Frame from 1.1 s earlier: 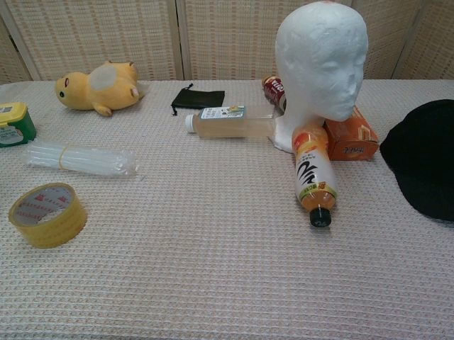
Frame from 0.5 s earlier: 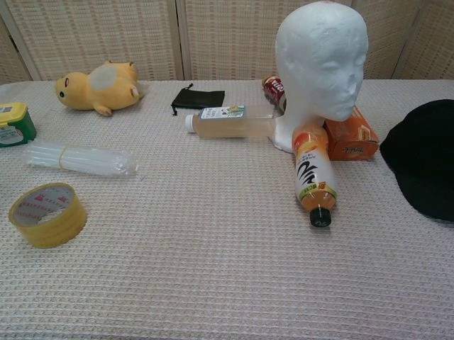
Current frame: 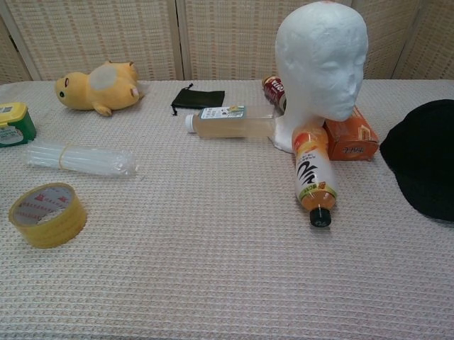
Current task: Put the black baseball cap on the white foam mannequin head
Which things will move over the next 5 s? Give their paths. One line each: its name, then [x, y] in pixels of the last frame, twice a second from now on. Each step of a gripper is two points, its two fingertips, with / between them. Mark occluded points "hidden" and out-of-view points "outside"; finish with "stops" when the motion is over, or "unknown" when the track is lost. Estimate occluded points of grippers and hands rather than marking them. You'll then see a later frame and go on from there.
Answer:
black baseball cap: [428, 157] [428, 157] [428, 157] [428, 157] [428, 153] [428, 145] [432, 118] [433, 84] [403, 52] [362, 10] [323, 16]

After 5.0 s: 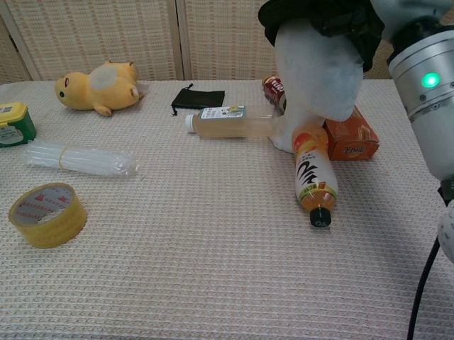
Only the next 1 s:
black baseball cap: [323, 16] [327, 23] [332, 29]
robot gripper: [316, 21]/[316, 13] [335, 30]/[353, 8] outside

